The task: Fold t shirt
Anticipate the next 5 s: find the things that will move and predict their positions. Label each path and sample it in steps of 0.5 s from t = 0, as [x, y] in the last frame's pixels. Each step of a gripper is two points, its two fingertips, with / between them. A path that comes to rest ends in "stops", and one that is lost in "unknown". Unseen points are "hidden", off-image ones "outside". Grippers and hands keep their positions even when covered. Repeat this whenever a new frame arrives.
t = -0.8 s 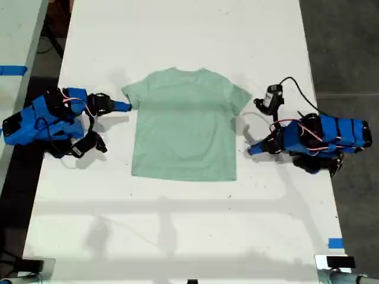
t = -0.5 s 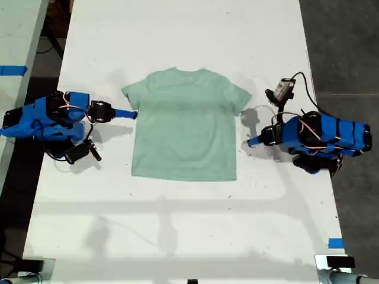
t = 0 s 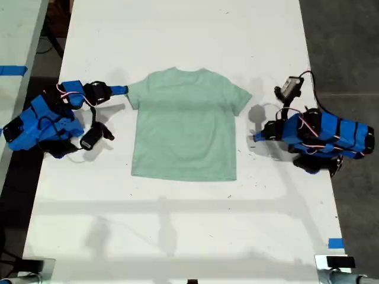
robot's right gripper: [257, 139]/[257, 139] [257, 103]/[245, 101] [252, 91]/[242, 89] [241, 90]/[240, 90] [204, 108]/[190, 111] [238, 100]/[237, 100] [254, 132]/[253, 132] [255, 136]/[254, 137] stops

